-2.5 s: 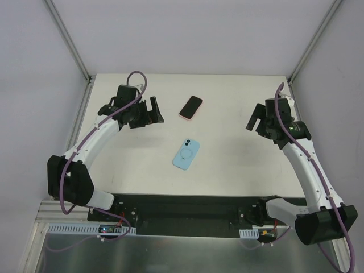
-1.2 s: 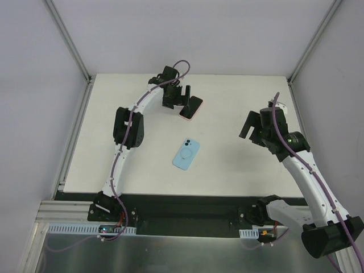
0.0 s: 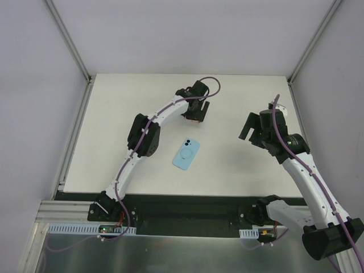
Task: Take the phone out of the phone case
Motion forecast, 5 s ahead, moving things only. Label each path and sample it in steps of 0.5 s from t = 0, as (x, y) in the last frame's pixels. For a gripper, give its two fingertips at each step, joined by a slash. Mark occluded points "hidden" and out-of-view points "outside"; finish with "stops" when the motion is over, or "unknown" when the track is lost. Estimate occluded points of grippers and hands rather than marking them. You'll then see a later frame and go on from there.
black-screened phone: (194, 111) (194, 113) (203, 137) (207, 141) (208, 141) (206, 139) (210, 134) (210, 133) (207, 133) stops
pink phone case: (194, 111) (194, 113) (203, 137) (207, 141) (208, 141) (206, 139) (210, 134) (210, 134) (207, 133) stops
phone in light blue case: (186, 154) (186, 154) (185, 159) (184, 163) stops
robot's left gripper: (186, 116)/(199, 121) (187, 119)/(199, 124) (194, 141)/(207, 147) (198, 149)/(210, 152) (197, 150)/(210, 153) (194, 146)/(207, 150) (181, 122)/(191, 121) (196, 130)/(195, 123) (203, 130)/(202, 124) (203, 126)/(203, 124) (204, 123)/(203, 122)
robot's right gripper: (242, 134)/(262, 141) (243, 134)/(263, 142) (242, 142)/(258, 153) (226, 138)/(236, 152) (209, 134)/(214, 144) (207, 136)/(207, 137) (210, 125)/(211, 126) (210, 127)/(210, 127) (208, 126)/(208, 126) (205, 125)/(206, 126) (213, 126)/(224, 131)

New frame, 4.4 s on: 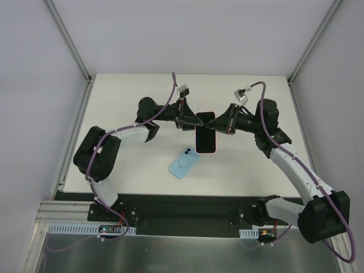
black-screened phone: (205, 133) (207, 131) (206, 130) (206, 129) (206, 128) (206, 126) (205, 121) (205, 121) (204, 120) (202, 120) (200, 119)
pink phone case: (205, 133) (207, 131) (206, 130) (206, 129) (206, 128) (206, 126) (205, 121) (205, 121) (204, 120) (202, 120) (200, 119)
robot's left gripper: (203, 126)/(203, 123) (204, 124)/(204, 123) (203, 123)/(203, 122) (203, 122)/(203, 121) (203, 122)/(203, 121) (202, 121)/(202, 120) (201, 114)/(201, 113) (201, 114)/(200, 113) (199, 113)/(199, 113) (198, 113)/(198, 113) (196, 112)/(196, 112)
robot's right gripper: (206, 126)/(206, 126) (207, 124)/(216, 128) (222, 138)/(236, 141) (217, 142)/(234, 145) (221, 140)/(239, 143) (222, 139)/(237, 142) (226, 151)/(241, 153) (223, 141)/(235, 144) (220, 137)/(232, 140) (218, 137)/(229, 140) (215, 137)/(227, 140)

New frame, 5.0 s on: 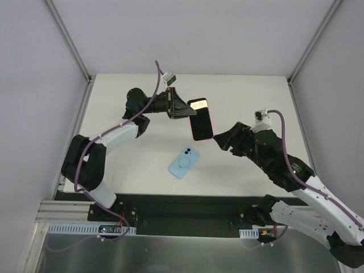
black-screened phone: (200, 119) (199, 118) (196, 117) (192, 118) (193, 115) (193, 111) (195, 107) (206, 106) (229, 124) (227, 146) (227, 156)
pink phone case: (200, 119) (199, 118) (196, 118) (192, 118) (193, 115) (193, 112) (195, 109) (206, 107) (230, 125) (229, 146) (229, 156)
robot's left gripper: (197, 112)/(196, 112) (195, 112)/(194, 111) (193, 111)/(192, 110) (193, 111)/(193, 109) (194, 109)/(194, 108) (194, 104)/(194, 103) (196, 102)/(195, 101) (201, 107)/(200, 104) (199, 125)/(199, 117) (191, 125)/(193, 118) (188, 125)/(191, 118)
robot's right gripper: (215, 137)/(227, 140) (212, 135)/(224, 138) (205, 133)/(216, 135) (194, 133)/(201, 137) (197, 127)/(200, 132) (195, 118)/(196, 122) (195, 113)/(196, 114) (201, 112)/(201, 113) (234, 128)/(234, 129) (230, 151)/(231, 152) (232, 160)/(234, 160)

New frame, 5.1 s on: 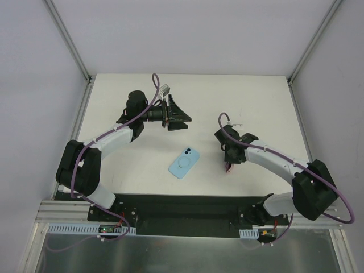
black-screened phone: (228, 158) (227, 159) (227, 159) (226, 157) (225, 155) (223, 154) (219, 155) (214, 158) (212, 158) (212, 156) (212, 154)
pink phone case: (229, 158) (228, 159) (228, 159) (228, 157) (227, 155) (224, 154) (221, 155) (217, 158) (216, 158) (217, 155) (217, 153)
robot's left gripper: (188, 125)/(191, 118) (188, 126)/(191, 119) (188, 126)/(191, 119) (188, 127)/(190, 120) (195, 140)/(199, 134) (197, 152)/(204, 146) (200, 160)/(208, 162) (201, 153)/(210, 161) (197, 156)/(207, 167) (200, 157)/(209, 168) (201, 150)/(210, 159)
robot's right gripper: (232, 161)/(234, 161) (231, 162)/(234, 162) (231, 163)/(234, 163) (231, 164)/(232, 164) (228, 161)/(229, 162) (225, 159)/(226, 159) (222, 157)/(223, 157) (213, 169)/(214, 170) (211, 167)/(212, 168) (209, 163)/(210, 163) (209, 162)/(210, 162)

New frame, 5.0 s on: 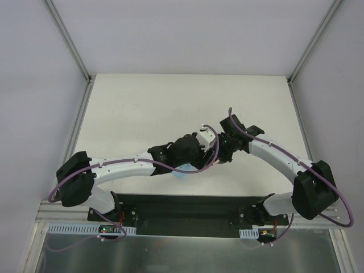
black-screened phone: (212, 154) (210, 151) (203, 143) (183, 131) hidden hidden hidden (198, 111) stops
pink phone case: (217, 152) (215, 152) (222, 152) (234, 147) (244, 137) (242, 141) (240, 144) (238, 147) stops
robot's left gripper: (201, 150)/(210, 159) (203, 152)/(204, 153) (194, 141)/(195, 142) (171, 132)/(173, 132) (160, 121)/(162, 121) (184, 114)/(185, 114) (199, 108)/(200, 108) (202, 111)/(208, 115) (192, 121)/(205, 129) (176, 153)/(192, 163) (178, 159)/(193, 170)
robot's right gripper: (209, 162)/(210, 163) (210, 162)/(211, 162) (222, 164)/(223, 164) (229, 154)/(230, 155) (240, 143)/(240, 143) (234, 147)/(234, 148) (235, 152)/(245, 162) (245, 155)/(257, 165) (247, 158)/(259, 169) (243, 158)/(256, 168) (240, 158)/(253, 167)

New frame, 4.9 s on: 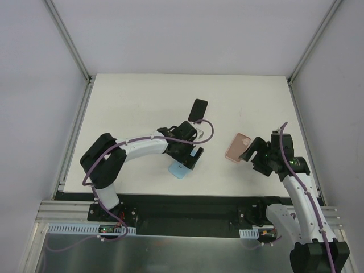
phone in light blue case: (184, 163) (184, 163) (186, 165) (194, 165) (197, 162) (204, 158) (205, 159) (199, 156) (200, 154) (195, 152) hidden
robot's left gripper: (178, 158)/(194, 169) (177, 160)/(190, 170) (181, 163)/(192, 171) (190, 163)/(200, 171) (190, 161)/(200, 168) (182, 139)/(194, 144) (188, 152)/(192, 151) (197, 154)/(198, 151) (200, 150)/(200, 149) (196, 143)/(197, 143) (189, 149)/(190, 148)
robot's right gripper: (240, 158)/(253, 167) (238, 157)/(252, 167) (230, 158)/(243, 167) (207, 154)/(217, 162) (201, 152)/(202, 153) (211, 147)/(211, 147) (209, 147)/(209, 147) (203, 143)/(204, 143) (200, 139)/(205, 143) (210, 147)/(222, 149) (182, 160)/(197, 156)

